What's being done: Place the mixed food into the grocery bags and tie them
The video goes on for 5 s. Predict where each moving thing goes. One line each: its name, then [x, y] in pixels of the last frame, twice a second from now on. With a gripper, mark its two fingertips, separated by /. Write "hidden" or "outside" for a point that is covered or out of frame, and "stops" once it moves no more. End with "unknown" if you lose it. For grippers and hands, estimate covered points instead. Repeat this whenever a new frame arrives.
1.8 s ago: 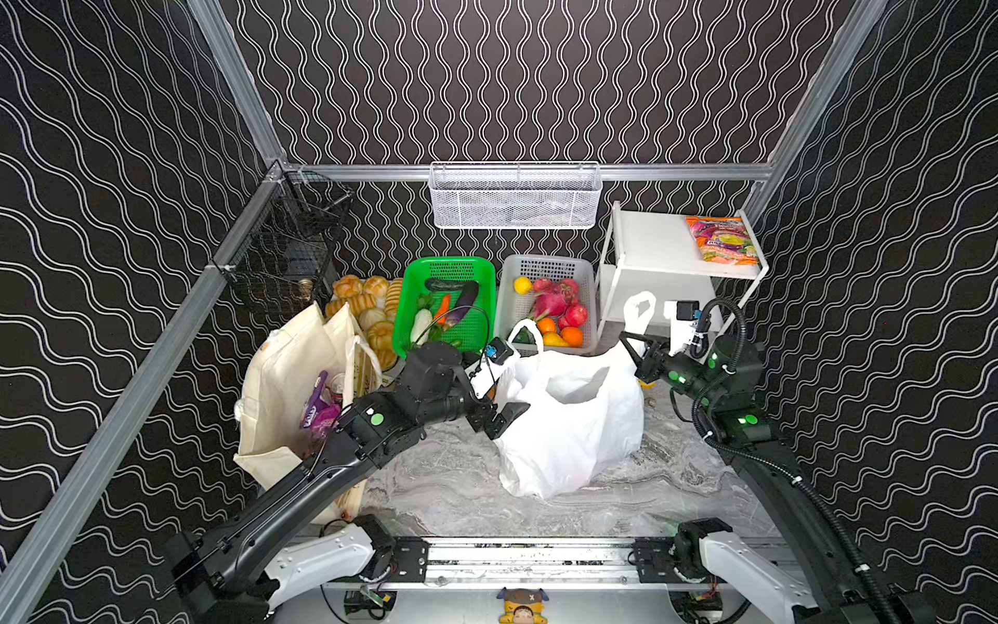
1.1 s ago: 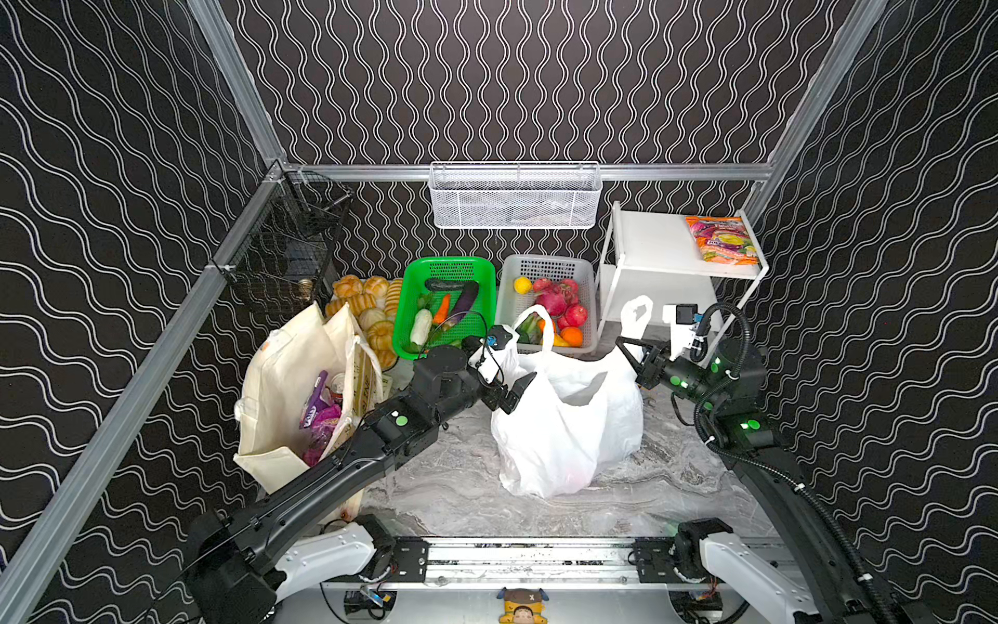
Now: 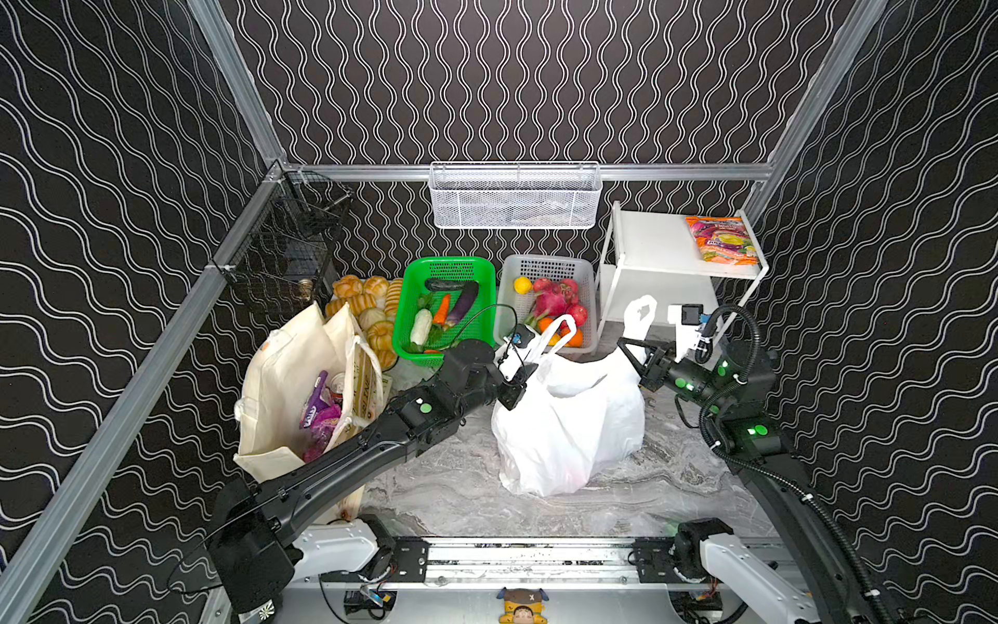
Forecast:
robot's left gripper: [528, 358]/[538, 367] [535, 364]/[535, 365] [560, 374]/[560, 375] [577, 384]/[577, 385] [576, 385]/[576, 386] [578, 385]/[578, 385] [579, 384]/[579, 384] [573, 373]/[574, 389] [573, 337]/[587, 357] [563, 337]/[583, 364] [552, 366]/[567, 402]
robot's right gripper: [621, 342]/[621, 342] [621, 347]/[621, 347] [595, 362]/[596, 361] [581, 383]/[584, 377] [583, 407]/[591, 385] [581, 409]/[588, 383] [581, 396]/[585, 380] [584, 388]/[584, 388] stops

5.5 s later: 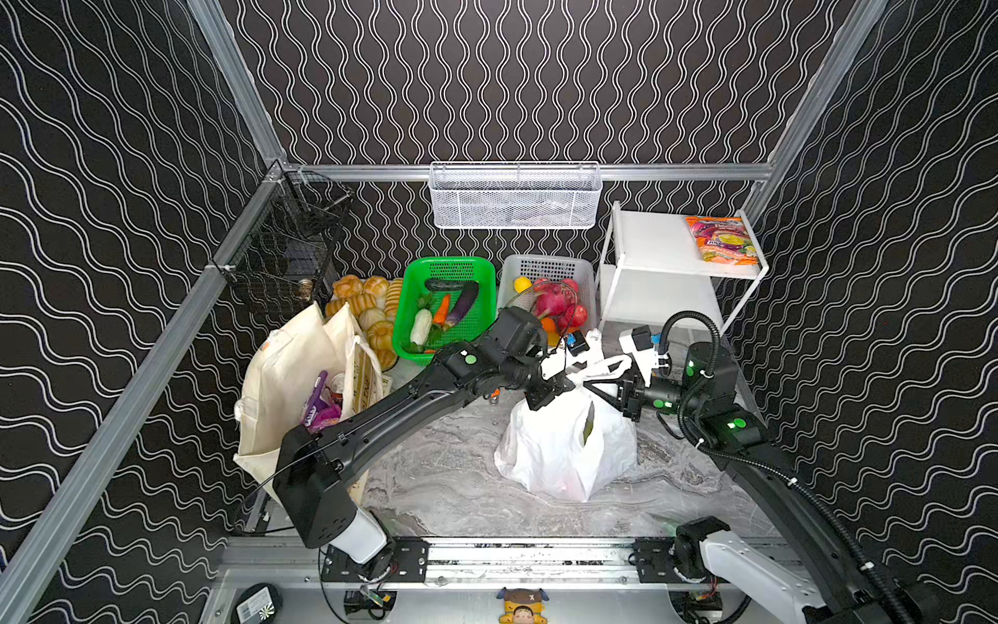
robot's left gripper: [574, 387]/[574, 388] [582, 406]/[582, 406] [575, 396]/[576, 411] [571, 338]/[584, 362] [593, 342]/[595, 345] [583, 362]/[584, 362] [584, 413]/[584, 413] [578, 424]/[578, 424] [576, 425]/[576, 426] [575, 421]/[575, 423] [578, 404]/[582, 425]
robot's right gripper: [585, 383]/[586, 379] [585, 393]/[589, 381] [586, 391]/[586, 391] [586, 386]/[586, 386] [586, 386]/[586, 385] [585, 380]/[586, 380] [584, 383]/[584, 381] [583, 399]/[586, 384] [575, 403]/[579, 385] [580, 392]/[580, 391] [585, 367]/[585, 367]

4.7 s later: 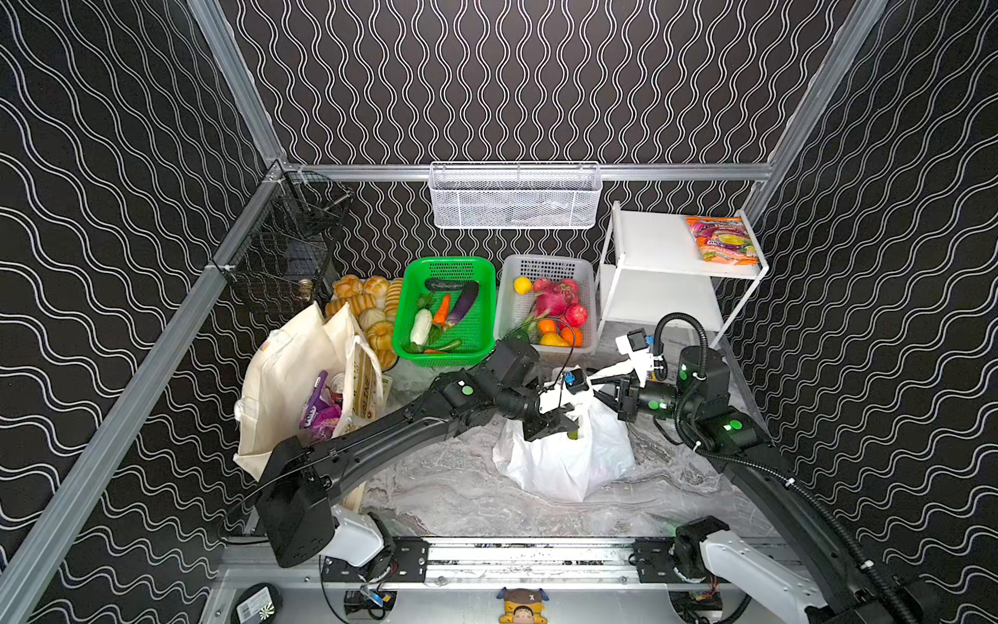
robot's left gripper: [574, 414]/[577, 428] [578, 403]/[582, 426] [570, 399]/[575, 430] [560, 364]/[575, 408] [575, 392]/[578, 412] [576, 399]/[577, 405] [575, 399]/[575, 403] [571, 391]/[574, 398] [574, 381]/[574, 382] [582, 373]/[582, 374] [592, 375]/[592, 376]
robot's right gripper: [583, 384]/[583, 384] [584, 367]/[584, 367] [582, 376]/[582, 376] [582, 379]/[582, 379] [581, 378]/[581, 378] [582, 380]/[582, 380] [582, 404]/[594, 383] [594, 387]/[595, 387] [591, 396]/[591, 396] [584, 414]/[585, 411] [562, 425]/[565, 413]

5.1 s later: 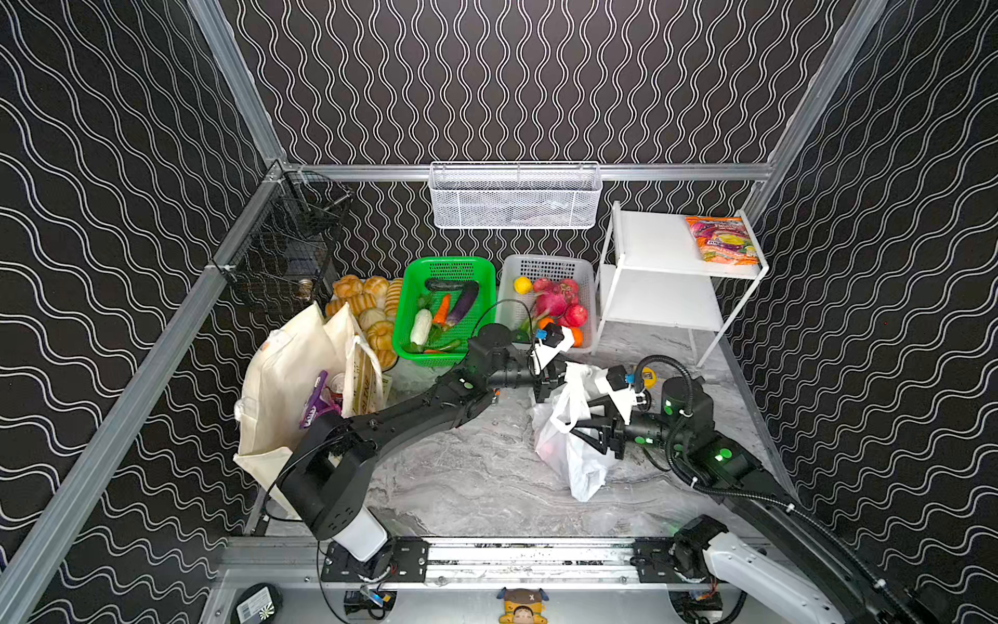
robot's right gripper: [565, 426]/[571, 409] [599, 398]/[608, 388] [569, 389]/[569, 389] [580, 377]/[581, 376] [586, 363]/[587, 363] [590, 384]/[592, 382] [581, 383]/[584, 380] [586, 379]/[588, 378] [590, 395]/[593, 391] [583, 391]/[587, 385] [579, 389]/[583, 382]

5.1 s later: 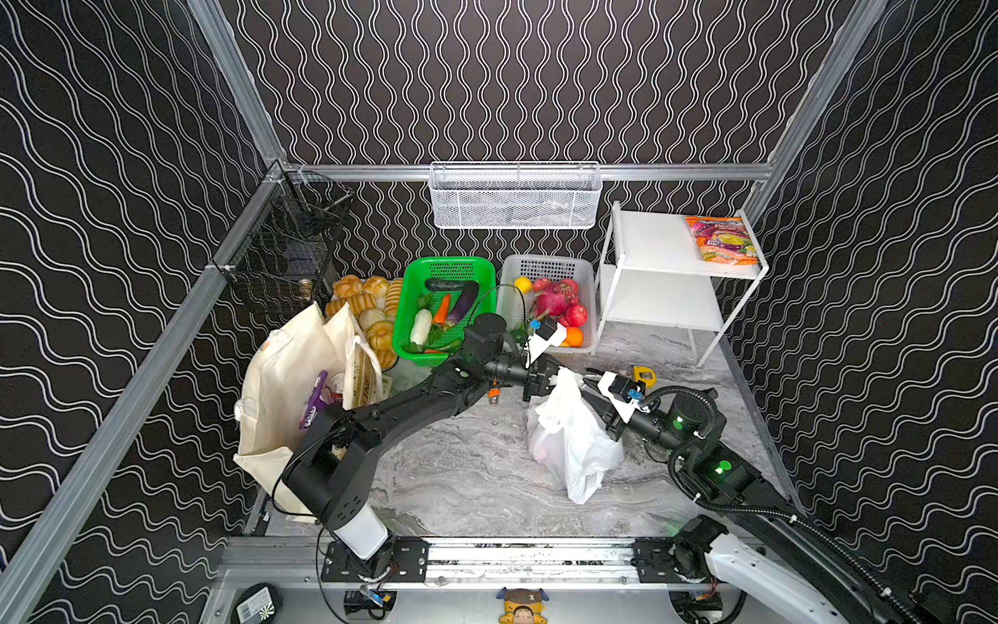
robot's right gripper: [578, 389]/[584, 381] [582, 383]/[582, 383] [579, 391]/[583, 386] [564, 410]/[569, 401] [582, 405]/[591, 393] [587, 386]/[595, 378] [586, 381]/[587, 381] [591, 383]/[592, 382] [593, 397]/[595, 395] [572, 392]/[572, 392] [592, 396]/[598, 390]

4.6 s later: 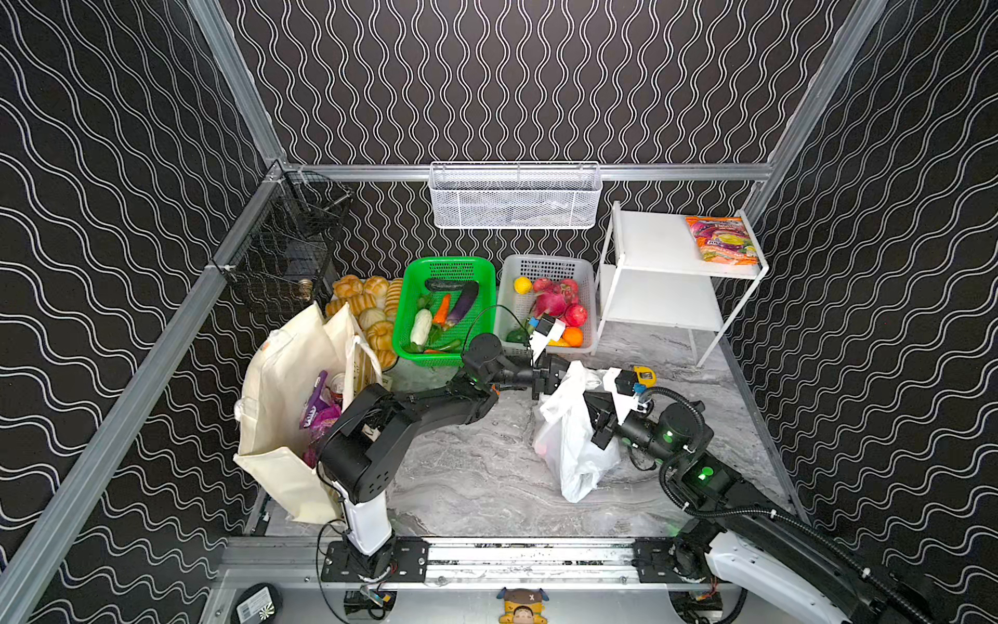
robot's left gripper: [590, 378]/[590, 378] [589, 378]/[589, 379] [589, 378]/[589, 378] [590, 377]/[590, 377] [589, 375]/[589, 375] [586, 377]/[587, 382] [573, 366]/[577, 380] [581, 356]/[600, 371] [585, 381]/[606, 393] [579, 391]/[580, 392] [577, 392]/[578, 393]
robot's right gripper: [571, 393]/[571, 393] [594, 394]/[600, 388] [593, 383]/[597, 378] [589, 381]/[595, 375] [589, 375]/[590, 374] [595, 382]/[595, 382] [602, 386]/[603, 386] [600, 385]/[601, 385] [599, 385]/[600, 385] [603, 391]/[604, 391] [585, 399]/[589, 394]

